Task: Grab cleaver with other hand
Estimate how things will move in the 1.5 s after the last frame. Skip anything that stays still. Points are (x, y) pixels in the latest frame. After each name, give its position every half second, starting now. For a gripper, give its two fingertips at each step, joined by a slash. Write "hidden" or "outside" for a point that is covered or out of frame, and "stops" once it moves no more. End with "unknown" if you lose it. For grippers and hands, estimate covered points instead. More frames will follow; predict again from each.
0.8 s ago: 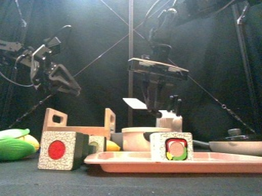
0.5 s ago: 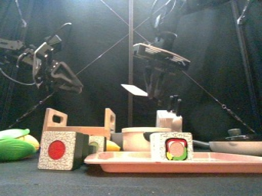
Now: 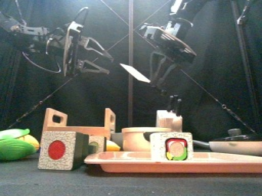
left gripper: (113, 60)/(109, 73) (126, 63)/(123, 75) (131, 65)/(129, 70) (130, 66)/(128, 69)
right gripper: (152, 85)/(158, 87) (152, 86)/(157, 88) (151, 88)/(157, 90) (159, 82)/(170, 88)

